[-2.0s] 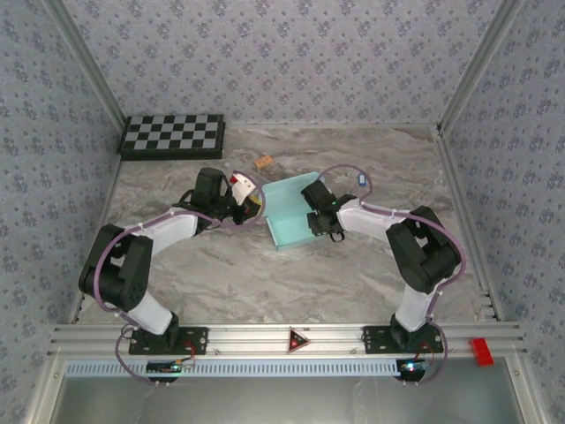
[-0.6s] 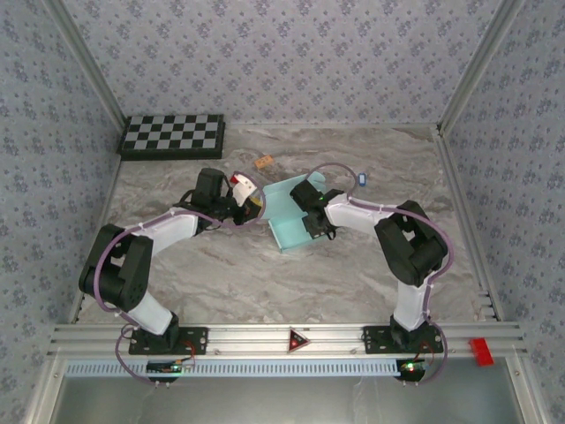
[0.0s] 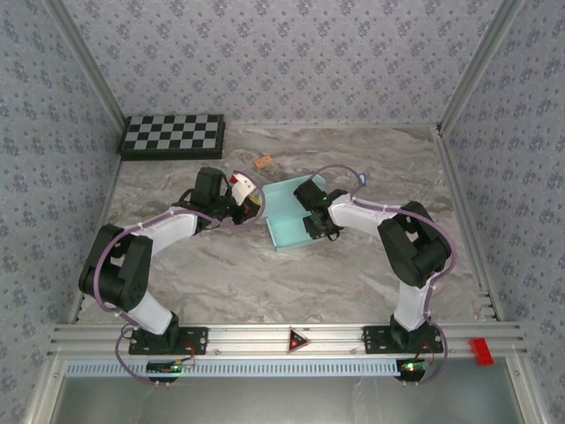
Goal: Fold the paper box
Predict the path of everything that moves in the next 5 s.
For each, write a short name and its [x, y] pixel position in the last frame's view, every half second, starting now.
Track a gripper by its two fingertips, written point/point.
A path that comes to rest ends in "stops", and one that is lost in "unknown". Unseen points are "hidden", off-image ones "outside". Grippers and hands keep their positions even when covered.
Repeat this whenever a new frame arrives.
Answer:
key with blue tag: [362, 179] [362, 179] [362, 179] [362, 179] [362, 179] [362, 179] [362, 179] [362, 179] [361, 180] [363, 185] [368, 195]
robot's left gripper: [261, 205]/[261, 205] [259, 204]/[263, 209] [254, 199]/[263, 210] [227, 184]/[244, 195] [190, 183]/[214, 185] [189, 194]/[214, 196] stops
robot's right gripper: [318, 231]/[326, 228] [316, 230]/[329, 227] [319, 225]/[334, 222] [344, 211]/[360, 211] [366, 200]/[380, 202] [371, 177]/[379, 179] [366, 174]/[373, 175] [362, 176]/[369, 177] [363, 177]/[365, 178] [366, 182]/[366, 182] [372, 189]/[372, 189]

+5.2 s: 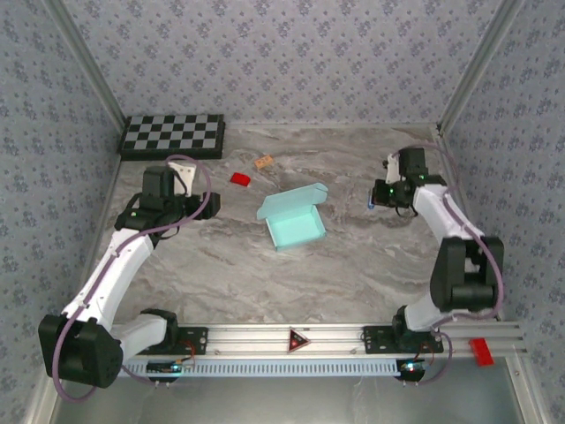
key with blue tag: [371, 200] [345, 212] [319, 224] [308, 227] [304, 227] [301, 228] [298, 230] [296, 233] [295, 236] stops
robot's left gripper: [189, 196]/[215, 198] [189, 196]/[215, 199] [189, 196]/[215, 199] [189, 196]/[215, 199] [190, 197]/[215, 199] [190, 197]/[215, 199] [190, 197]/[216, 199] [191, 197]/[217, 200] [194, 200]/[219, 200] [209, 210]/[233, 211] [214, 212]/[238, 215]
robot's right gripper: [375, 197]/[375, 197] [355, 220]/[355, 220] [324, 224]/[324, 224] [311, 225]/[311, 225] [309, 227]/[309, 227] [305, 227]/[305, 227] [300, 224]/[305, 225] [307, 221]/[314, 222] [327, 221]/[336, 221] [345, 234]/[352, 235] [335, 233]/[342, 233]

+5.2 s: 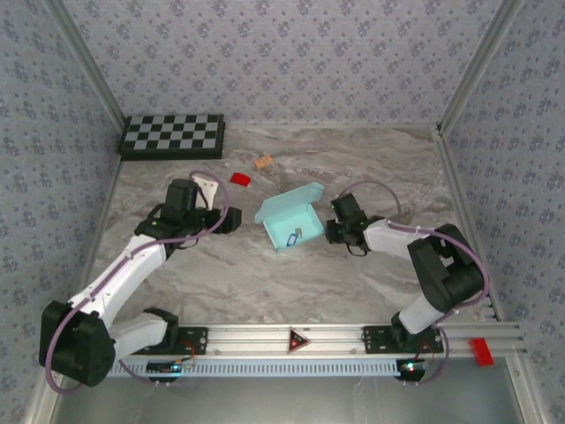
teal paper box: [290, 216] [282, 216] [276, 215] [276, 215] [276, 214] [281, 215] [283, 216] [283, 215] [283, 214] stops
key with blue tag: [294, 238] [284, 237] [276, 236] [276, 236] [276, 236] [281, 237] [283, 237] [284, 237] [284, 237] [285, 234] [286, 232]
robot's left gripper: [215, 210]/[238, 214] [219, 207]/[241, 213] [224, 201]/[244, 211] [233, 199]/[250, 209] [241, 197]/[252, 204] [244, 199]/[252, 204] [246, 200]/[256, 206] [249, 201]/[258, 207] [250, 201]/[256, 205] [250, 201]/[254, 203] [250, 196]/[256, 198]
robot's right gripper: [330, 231]/[337, 231] [307, 237]/[313, 237] [314, 227]/[326, 224] [307, 212]/[322, 207] [305, 208]/[317, 203] [308, 204]/[316, 201] [312, 205]/[320, 202] [312, 205]/[320, 202] [315, 204]/[320, 202] [313, 203]/[315, 203] [313, 204]/[314, 203]

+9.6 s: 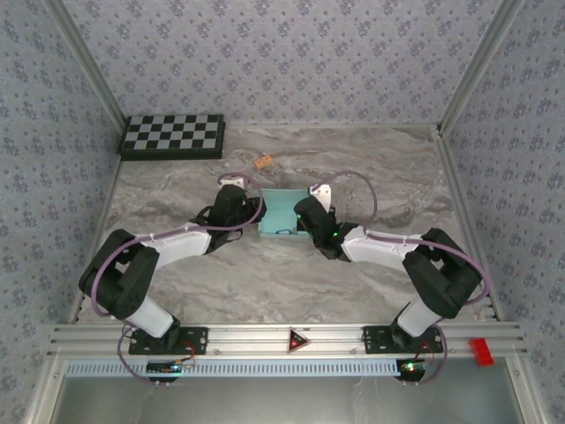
teal paper box: [284, 213] [284, 200] [278, 203] [273, 204] [271, 204] [270, 204] [271, 203] [277, 202] [276, 204] stops
key with blue tag: [286, 231] [280, 223] [278, 228] [277, 230] [274, 230] [273, 229] [275, 229] [283, 229] stops
robot's left gripper: [253, 204]/[261, 202] [250, 206]/[259, 204] [235, 198]/[247, 197] [227, 198]/[241, 201] [232, 186]/[244, 194] [241, 184]/[248, 192] [246, 186]/[247, 187] [249, 191]/[249, 191] [250, 194]/[252, 195] stops
robot's right gripper: [312, 208]/[312, 208] [312, 208]/[313, 208] [310, 207]/[310, 207] [309, 205]/[309, 205] [306, 205]/[306, 205] [306, 204]/[306, 204] [305, 201]/[305, 201] [307, 196]/[307, 196] [306, 200]/[306, 200] stops

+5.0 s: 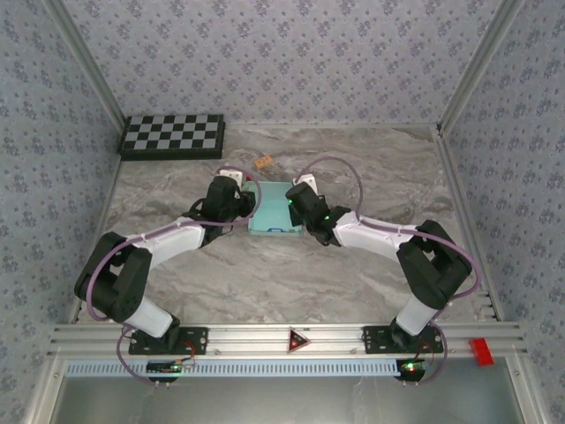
teal paper box: [274, 208] [273, 208] [274, 210] [275, 212] [277, 215] [277, 215] [277, 215] [277, 217] stops
robot's left gripper: [247, 195]/[250, 195] [247, 196]/[251, 195] [249, 198]/[253, 197] [249, 202]/[254, 201] [251, 205]/[255, 204] [252, 206]/[255, 206] [253, 207]/[255, 207] [252, 211]/[255, 210] [251, 216]/[254, 216] [248, 225]/[251, 225] [244, 226]/[251, 225]
robot's right gripper: [304, 203]/[304, 203] [303, 204]/[303, 204] [304, 205]/[304, 205] [304, 207]/[304, 207] [304, 210]/[304, 210] [304, 212]/[304, 212] [304, 214]/[304, 214] [304, 217]/[304, 217] [303, 221]/[303, 221] [304, 226]/[304, 226] [306, 229]/[311, 229]

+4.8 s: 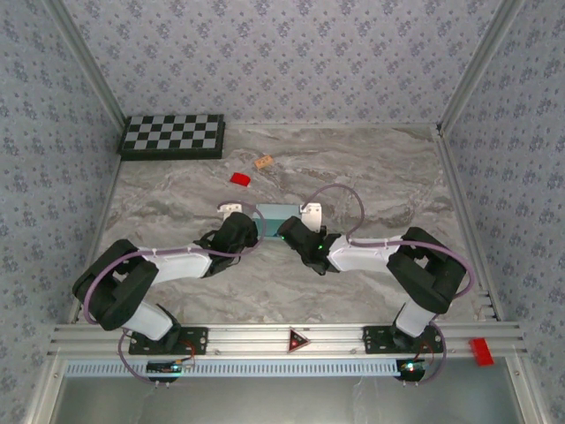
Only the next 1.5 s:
robot's left gripper: [246, 226]/[251, 225] [239, 227]/[248, 226] [213, 227]/[226, 225] [195, 206]/[208, 202]
robot's right gripper: [306, 227]/[308, 227] [304, 228]/[312, 228] [313, 236]/[328, 233] [334, 230]/[348, 227]

